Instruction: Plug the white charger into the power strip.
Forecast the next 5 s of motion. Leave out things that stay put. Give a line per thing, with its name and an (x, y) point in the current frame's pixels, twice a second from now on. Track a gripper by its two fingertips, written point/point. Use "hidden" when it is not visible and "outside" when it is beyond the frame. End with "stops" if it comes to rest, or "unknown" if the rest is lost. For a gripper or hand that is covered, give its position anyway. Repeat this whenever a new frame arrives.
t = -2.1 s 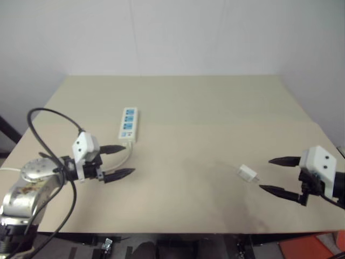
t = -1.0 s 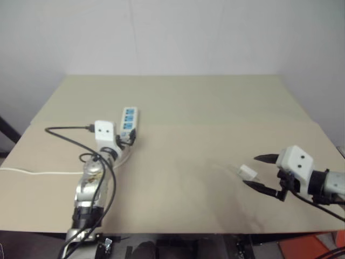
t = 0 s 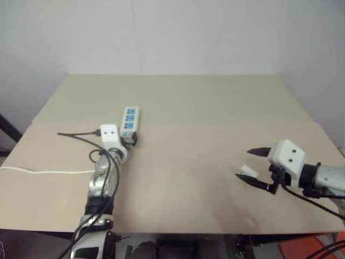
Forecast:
white power strip with blue sockets: (129, 125) (129, 124) (131, 125) (147, 134) (176, 162) (183, 178) (184, 179) (184, 179) (183, 178) stops
white charger: (249, 173) (249, 173) (249, 173) (249, 173) (249, 173) (251, 174) (251, 174) (250, 173) (229, 160) (186, 146) (173, 156)
left gripper: (112, 131)/(135, 132) (116, 132)/(137, 133) (121, 134)/(137, 136) (131, 140)/(147, 147) (154, 158)/(162, 176) (160, 168)/(164, 189) (162, 168)/(165, 190) (162, 168)/(165, 190) (161, 168)/(163, 190) (159, 168)/(161, 189) (158, 168)/(160, 189)
right gripper: (246, 152)/(235, 174) (249, 153)/(237, 176) (249, 153)/(236, 175) (249, 152)/(238, 174) (247, 150)/(238, 170) (249, 156)/(236, 175) (248, 162)/(235, 178) (249, 165)/(239, 173) (226, 153)/(219, 162) (183, 137)/(179, 145) (169, 147)/(167, 155)

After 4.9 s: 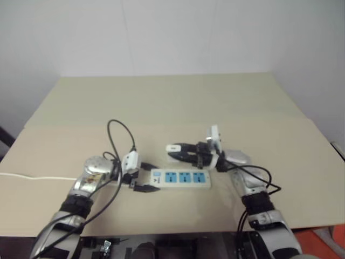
white charger: (174, 154) (170, 162) (169, 165) (169, 167) (170, 167) stops
right gripper: (170, 145)/(168, 153) (166, 154)/(163, 162) (165, 156)/(163, 166) (165, 159)/(163, 167) (167, 160)/(164, 169) (167, 161)/(165, 170) (165, 162)/(163, 171) (165, 162)/(162, 171) (165, 163)/(162, 172) (166, 162)/(163, 174) (170, 160)/(167, 178)

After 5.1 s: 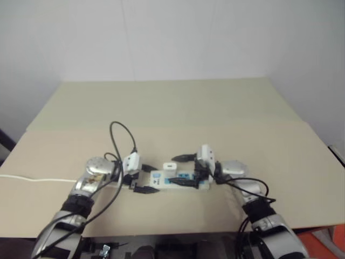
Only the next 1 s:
left gripper: (158, 170)/(160, 190) (162, 162)/(161, 187) (114, 168)/(113, 194)
right gripper: (171, 159)/(168, 179) (192, 152)/(188, 172) (233, 160)/(229, 183)

